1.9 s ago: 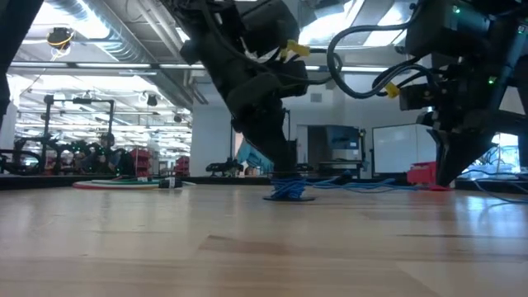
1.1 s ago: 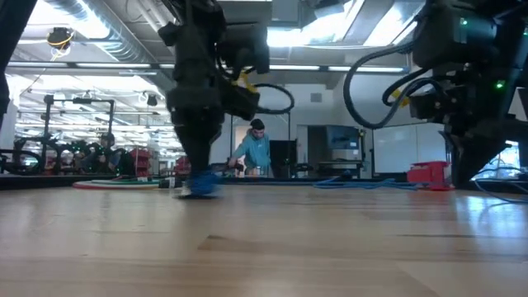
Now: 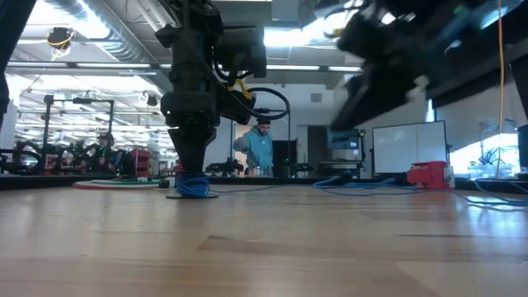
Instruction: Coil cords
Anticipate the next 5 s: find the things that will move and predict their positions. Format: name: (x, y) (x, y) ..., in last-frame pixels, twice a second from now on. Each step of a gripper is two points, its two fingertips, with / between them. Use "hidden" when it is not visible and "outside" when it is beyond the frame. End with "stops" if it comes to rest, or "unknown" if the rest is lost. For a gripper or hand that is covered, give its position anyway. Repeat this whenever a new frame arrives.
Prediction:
black spool: (192, 185) (193, 185) (196, 185) (202, 185) (195, 185) (191, 186) (191, 185) (194, 185) (194, 185) (196, 185) (181, 184)
robot's left gripper: (196, 186)/(196, 186) (198, 186)/(198, 186) (197, 186)/(197, 186) (198, 186)/(198, 186) (192, 186)/(192, 186) (192, 186)/(192, 186) (194, 186)/(194, 186) (198, 186)/(198, 186) (195, 186)/(195, 186) (193, 187)/(193, 187) (176, 186)/(176, 186)
robot's right gripper: (348, 133)/(340, 134) (294, 191)/(295, 188) (314, 194)/(314, 193) (417, 195)/(416, 195) (407, 165)/(406, 165) (376, 142)/(370, 141) (310, 161)/(307, 160) (275, 198)/(275, 194) (310, 193)/(310, 192) (400, 188)/(400, 188) (412, 163)/(412, 163)

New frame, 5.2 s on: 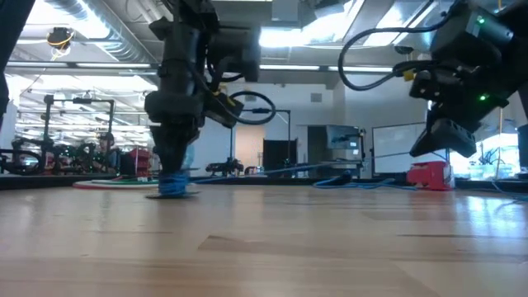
black spool: (172, 184) (162, 186) (168, 185) (169, 185) (171, 185) (174, 184) (180, 183) (189, 184) (208, 185) (216, 186) (216, 187)
blue cord: (340, 177) (340, 187) (341, 187) (343, 188) (344, 188) (346, 188) (351, 188) (356, 188) (361, 188) stops
robot's left gripper: (164, 186)/(164, 186) (161, 186)/(161, 186) (170, 186)/(170, 186) (172, 186)/(172, 186) (171, 186)/(171, 186) (175, 183)/(175, 183) (175, 181)/(175, 181) (190, 182)/(190, 182) (218, 180)/(218, 180) (225, 166)/(224, 166) (232, 165)/(232, 165)
robot's right gripper: (414, 155)/(414, 155) (412, 169)/(408, 166) (344, 154)/(343, 154) (294, 192)/(296, 190) (299, 204)/(299, 204) (352, 205)/(352, 205) (406, 205)/(406, 205) (426, 201)/(426, 200) (400, 193)/(399, 193) (398, 192)/(398, 192) (396, 191)/(396, 191)

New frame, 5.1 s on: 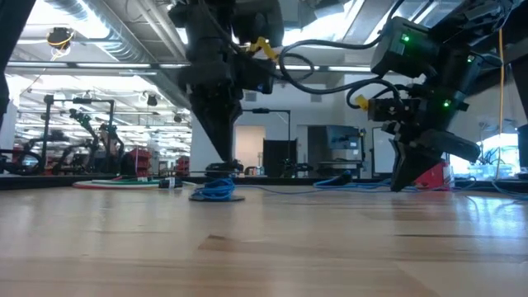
black spool: (216, 187) (216, 187) (216, 187) (215, 187) (215, 187) (208, 187) (195, 187) stops
blue cord: (363, 188) (364, 189) (365, 189) (365, 189) (365, 189) (366, 189) (369, 188) (373, 188) (378, 189) (382, 190) (387, 190)
robot's left gripper: (225, 160)/(225, 160) (217, 171)/(216, 171) (215, 174)/(214, 173) (215, 173)/(215, 173) (215, 173)/(215, 173) (210, 174)/(210, 174) (193, 174)/(193, 174) stops
robot's right gripper: (396, 191)/(396, 191) (395, 191)/(394, 190) (431, 181)/(422, 176) (329, 165)/(329, 163) (316, 205)/(316, 202) (340, 207)/(340, 207) (432, 201)/(432, 201) (360, 176)/(358, 172) (289, 171)/(290, 168) (266, 188)/(265, 184) (287, 193)/(287, 193)

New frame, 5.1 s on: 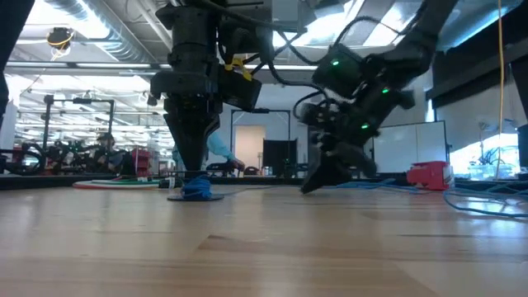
black spool: (196, 186) (178, 186) (172, 186) stops
blue cord: (388, 191) (388, 191) (389, 191) (389, 191) (389, 191) (391, 191) (393, 191) (401, 190) (403, 187) stops
robot's left gripper: (194, 174)/(194, 174) (181, 174)/(180, 174) (176, 173)/(175, 174) (180, 174)/(180, 174) (181, 174)/(181, 174) (181, 174)/(180, 174) (178, 174)/(177, 174) stops
robot's right gripper: (302, 194)/(302, 194) (403, 187)/(403, 187) (375, 155)/(374, 154) (341, 125)/(339, 125) (298, 178)/(301, 173) (286, 193)/(290, 191) (321, 189)/(321, 188) (410, 183)/(410, 183) (387, 156)/(389, 155) (336, 109)/(336, 110) (301, 168)/(299, 161)

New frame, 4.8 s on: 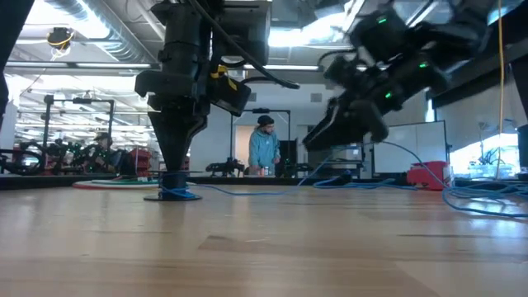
black spool: (172, 186) (172, 186) (175, 186) (172, 186) (167, 186) (161, 186) (161, 187) (163, 187) (164, 187) (165, 187) (180, 180)
blue cord: (404, 186) (404, 186) (407, 186) (415, 184) (427, 180) (439, 176) (436, 175) (429, 176) (422, 176) (422, 177) (428, 182)
robot's left gripper: (175, 174)/(175, 174) (176, 174)/(175, 174) (176, 174)/(175, 174) (173, 173)/(172, 174) (163, 172)/(162, 173) (159, 172)/(158, 172) (162, 173)/(161, 173) stops
robot's right gripper: (309, 146)/(307, 142) (304, 181)/(300, 171) (305, 193)/(302, 189) (339, 181)/(339, 180) (405, 163)/(405, 163) (400, 136)/(400, 136) (358, 120)/(355, 123) (300, 153)/(298, 150) (270, 177)/(268, 174) (262, 193)/(262, 192) (299, 183)/(299, 183)

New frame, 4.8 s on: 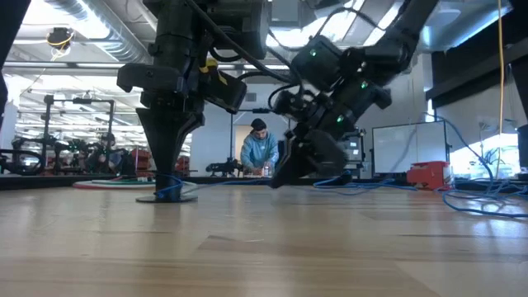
black spool: (167, 187) (200, 170) (339, 184) (423, 192) stops
blue cord: (424, 177) (433, 190) (430, 190) stops
robot's left gripper: (167, 174)/(167, 174) (179, 172)/(178, 172) (173, 171)/(172, 171) (216, 179)/(215, 179) (257, 177)/(257, 177) (274, 134)/(274, 134) (241, 74)/(241, 73) (203, 62)/(202, 61) (170, 55)/(169, 53) (153, 53)/(152, 52) (145, 73)/(144, 72)
robot's right gripper: (270, 187)/(270, 187) (351, 179)/(351, 179) (366, 181)/(366, 181) (377, 171)/(373, 169) (388, 101)/(384, 105) (398, 99)/(394, 103) (413, 80)/(408, 86) stops

